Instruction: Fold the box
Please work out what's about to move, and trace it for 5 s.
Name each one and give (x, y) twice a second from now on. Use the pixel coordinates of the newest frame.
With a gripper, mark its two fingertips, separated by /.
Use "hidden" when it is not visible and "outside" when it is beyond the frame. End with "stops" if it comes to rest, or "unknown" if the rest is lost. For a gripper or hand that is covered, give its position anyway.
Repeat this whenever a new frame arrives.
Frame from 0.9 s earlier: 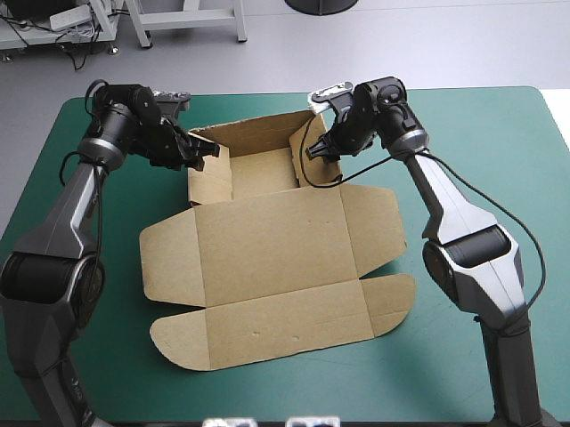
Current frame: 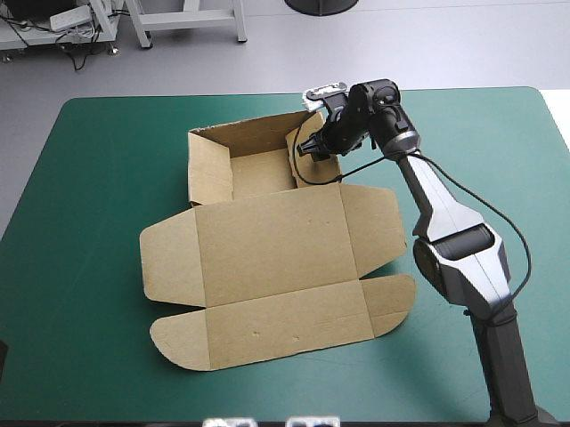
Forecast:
open brown cardboard box: (275, 246) (292, 256) (338, 217) (450, 221) (485, 235) (478, 256) (471, 271) stops
left gripper: outside (24, 359)/(39, 361) (64, 359)/(78, 362) (71, 360)/(83, 363) (73, 360)/(85, 364) (74, 360)/(85, 364) (74, 360)/(85, 364) (74, 360)/(85, 364) (68, 360)/(80, 362) (57, 358)/(69, 360) (81, 361)/(92, 364)
right gripper: (305, 157)/(319, 162) (312, 159)/(318, 163) (349, 122)/(355, 125) outside outside outside (528, 222)/(536, 227) (534, 176)/(546, 186) (553, 140)/(563, 150) (533, 188)/(536, 195) (514, 356)/(515, 365)

